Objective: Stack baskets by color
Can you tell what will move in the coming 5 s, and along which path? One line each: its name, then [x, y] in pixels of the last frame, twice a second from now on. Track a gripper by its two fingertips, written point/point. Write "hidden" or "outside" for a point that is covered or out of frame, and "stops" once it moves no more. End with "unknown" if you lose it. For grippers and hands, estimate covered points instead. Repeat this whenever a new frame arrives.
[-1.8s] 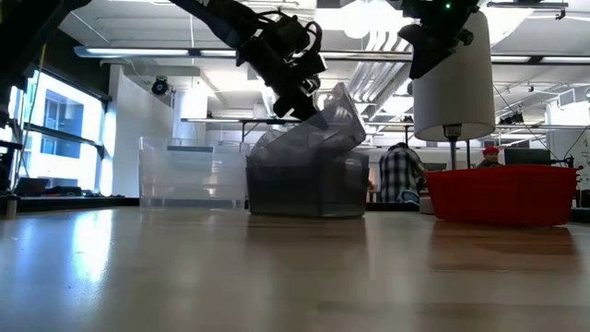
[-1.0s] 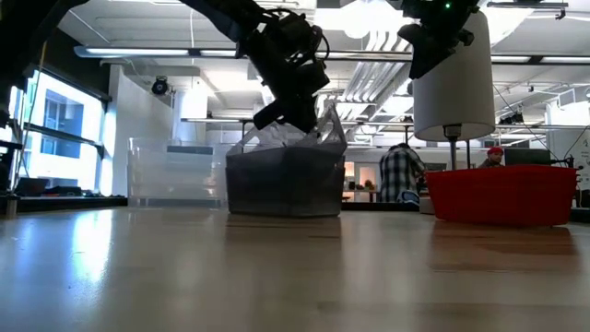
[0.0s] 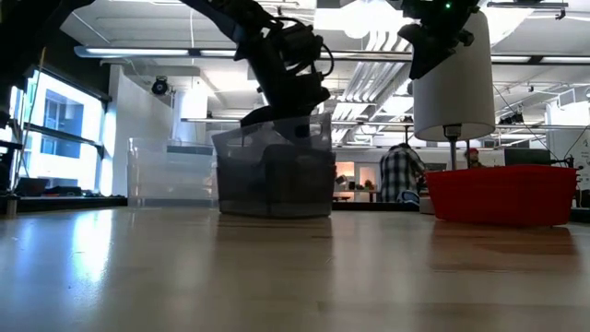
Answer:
translucent gray bin: [274, 157] [274, 155] [275, 164] [276, 167] [276, 168] [277, 169] [278, 169] [284, 170] [290, 172] [296, 173] [299, 173]
dark gray bin: [276, 183] [276, 183] [276, 183] [276, 183] [276, 183] [276, 183] [277, 183] [283, 183] [289, 184] [295, 185] [298, 185]
robot's left gripper: [309, 150]/[308, 150] [317, 147]/[308, 152] [313, 145]/[305, 151] [294, 131]/[287, 136] [263, 137]/[255, 139] [252, 111]/[244, 107] [254, 144]/[244, 143] [289, 146]/[283, 148] [310, 161]/[308, 167] [276, 156]/[274, 161] [204, 158]/[199, 161]
robot's right gripper: [411, 80]/[415, 79] [413, 82]/[417, 82] [414, 83]/[418, 82] [414, 83]/[418, 83] [413, 85]/[417, 85] [419, 97]/[422, 96] [419, 99]/[421, 98] [415, 97]/[418, 97] stops

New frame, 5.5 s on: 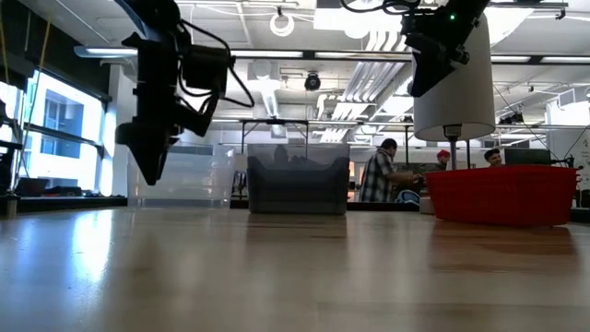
red plastic basket: [501, 196] [501, 196] [501, 196] [501, 196] [501, 196] [501, 196] [501, 196] [466, 194] [409, 190] [357, 185] [327, 186]
robot's left gripper: [160, 179]/[155, 184] [150, 175]/[147, 181] [157, 170]/[155, 175] [184, 138]/[181, 140] [184, 133]/[178, 136] [184, 134]/[178, 136] [184, 134]/[177, 136] [180, 135]/[174, 137] [190, 115]/[184, 116] stops
robot's right gripper: [412, 97]/[415, 97] [411, 98]/[413, 98] [429, 102]/[432, 105] [442, 120]/[447, 122] [450, 156]/[455, 156] [449, 165]/[460, 163] [456, 182]/[468, 178] [465, 205]/[470, 202] [396, 206]/[397, 206] [355, 189]/[355, 189] [327, 191]/[327, 190]

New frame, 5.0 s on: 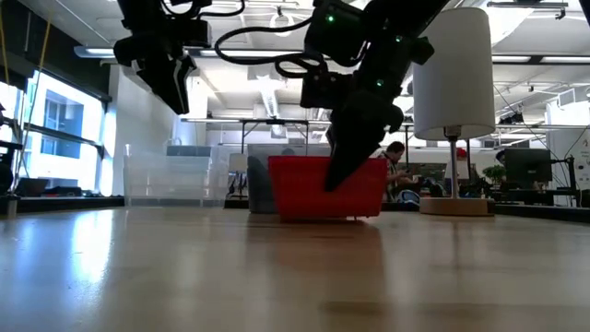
robot's left gripper: [188, 114]/[183, 115] [188, 114]/[183, 114] [207, 100]/[203, 95] [184, 71]/[178, 60] [151, 79]/[140, 68] [143, 75]/[132, 66] [153, 79]/[148, 72] [150, 89]/[145, 85] stops
robot's right gripper: [328, 191]/[328, 191] [325, 180]/[325, 182] [337, 112]/[335, 118] [361, 60]/[358, 66] [400, 58]/[397, 67] [443, 44]/[438, 54] [455, 70]/[449, 79] [452, 85]/[448, 93] stops

